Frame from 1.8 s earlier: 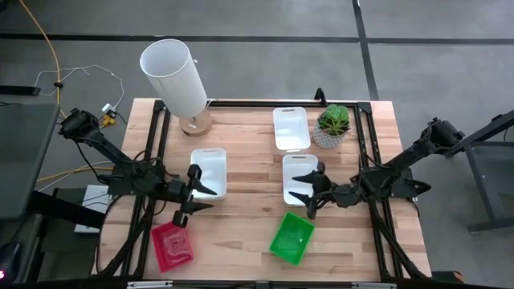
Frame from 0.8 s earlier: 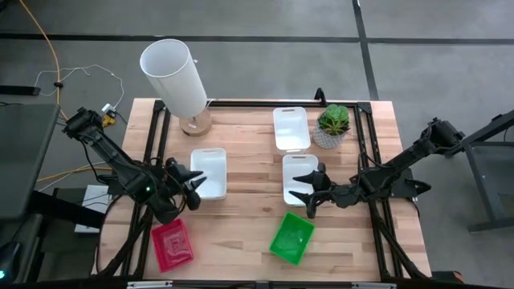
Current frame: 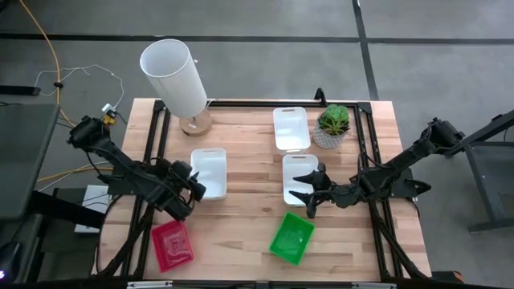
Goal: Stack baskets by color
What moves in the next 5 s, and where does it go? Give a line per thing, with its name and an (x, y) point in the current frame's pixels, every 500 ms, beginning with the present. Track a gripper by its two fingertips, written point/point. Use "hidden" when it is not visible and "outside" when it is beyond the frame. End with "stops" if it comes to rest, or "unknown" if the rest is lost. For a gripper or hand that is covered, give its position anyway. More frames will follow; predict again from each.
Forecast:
white basket: (209, 173) (209, 173) (210, 174) (213, 176) (212, 182) (212, 182) (212, 182) (216, 182) (227, 182) (246, 182) (282, 182)
robot's left gripper: (192, 168)/(198, 172) (184, 165)/(194, 169) (191, 168)/(200, 173) (198, 167)/(198, 168) (206, 170)/(206, 170) (201, 164)/(206, 168) (200, 164)/(208, 170) (204, 169)/(204, 169) (211, 164)/(211, 164) (236, 162)/(236, 162) (270, 164)/(270, 164)
robot's right gripper: (289, 191)/(292, 180) (289, 191)/(293, 180) (289, 191)/(293, 180) (289, 191)/(293, 180) (290, 203)/(290, 189) (290, 203)/(291, 190) (290, 202)/(292, 189) (290, 202)/(292, 189) (290, 202)/(291, 188) (299, 210)/(296, 194) (317, 202)/(316, 185)

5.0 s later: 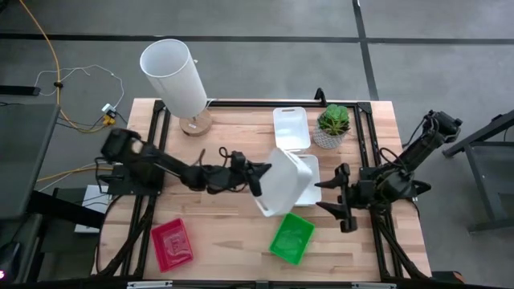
white basket: (282, 182) (300, 178) (299, 178) (298, 178) (297, 177) (297, 177) (297, 177) (297, 177) (297, 177) (296, 177) (293, 179)
robot's left gripper: (270, 164)/(270, 164) (284, 163)/(284, 163) (278, 164)/(278, 164) (280, 164)/(282, 164) (280, 163)/(286, 165) (276, 161)/(283, 170) (227, 177)/(231, 189) (212, 178)/(212, 190) (212, 190)/(211, 202) stops
robot's right gripper: (317, 202)/(316, 185) (316, 198)/(315, 182) (314, 198)/(314, 182) (314, 198)/(314, 182) (313, 198)/(313, 183) (311, 192)/(313, 177) (303, 175)/(309, 163) (303, 160)/(309, 149) (303, 155)/(309, 144) (307, 149)/(308, 148) (304, 157)/(304, 157)

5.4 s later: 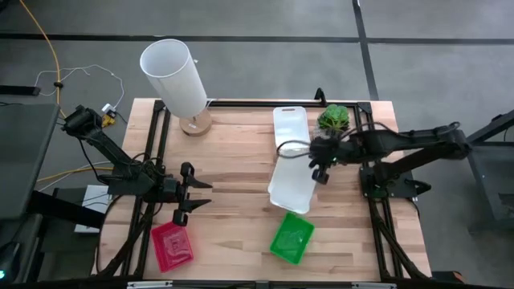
robot's left gripper: (212, 188)/(211, 200) (212, 188)/(211, 200) (212, 188)/(211, 200) (213, 188)/(211, 200) (213, 188)/(211, 200) (213, 188)/(211, 200) (213, 188)/(211, 200) (214, 185)/(213, 197) (216, 178)/(216, 190) stops
robot's right gripper: (308, 157)/(308, 157) (311, 155)/(311, 155) (302, 157)/(302, 157) (302, 151)/(302, 151) (303, 157)/(303, 157) (301, 158)/(302, 155) (296, 152)/(300, 144) (278, 145)/(284, 138) (269, 137)/(276, 131) (270, 135)/(278, 130) (273, 133)/(275, 132)

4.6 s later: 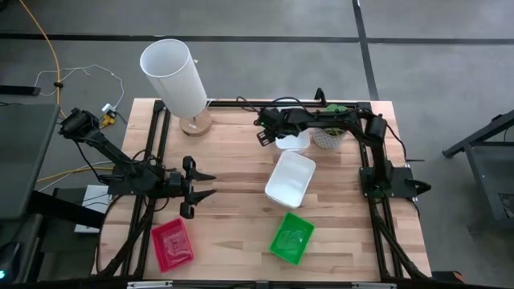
white basket: (292, 129) (286, 122) (281, 113) (284, 142) (291, 177) (291, 177) (296, 168) (295, 169) (292, 170) (290, 171) (288, 172)
robot's right gripper: (270, 135)/(278, 131) (274, 133)/(274, 132) (269, 128)/(269, 128) (269, 144)/(269, 144) (299, 194)/(299, 194) (306, 195)/(306, 195) (309, 183)/(309, 183) (312, 181)/(312, 181) (309, 184)/(309, 184) (306, 184)/(306, 184) (304, 183)/(304, 183)

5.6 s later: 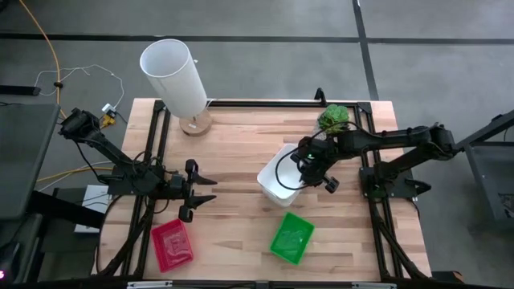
red basket: (172, 245) (172, 245) (172, 245) (172, 245) (172, 245) (172, 245) (172, 245) (173, 244) (179, 234) (191, 216) (194, 213)
robot's left gripper: (217, 184)/(216, 196) (217, 184)/(216, 196) (218, 184)/(217, 196) (224, 183)/(223, 195) (224, 183)/(223, 196) (222, 181)/(221, 193) (195, 223)/(194, 224) (178, 239)/(178, 239) (190, 218)/(190, 218) (207, 197)/(207, 197) (215, 188)/(215, 188)
robot's right gripper: (302, 184)/(300, 182) (308, 180)/(303, 174) (324, 196)/(317, 191) (290, 142)/(291, 136) (280, 161)/(279, 155) (302, 159)/(302, 157) (307, 157)/(307, 157) (307, 157)/(307, 157) (307, 159)/(307, 159) (306, 160)/(306, 160) (305, 163)/(305, 163)

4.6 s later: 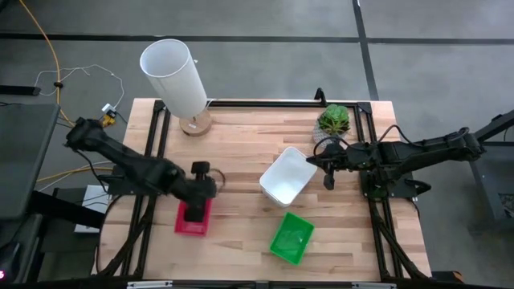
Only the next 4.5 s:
robot's left gripper: (212, 195)/(212, 195) (212, 187)/(212, 187) (204, 182)/(204, 182) (204, 182)/(204, 182) (204, 182)/(204, 182) (199, 182)/(199, 182) (190, 182)/(190, 182) (197, 187)/(197, 187) stops

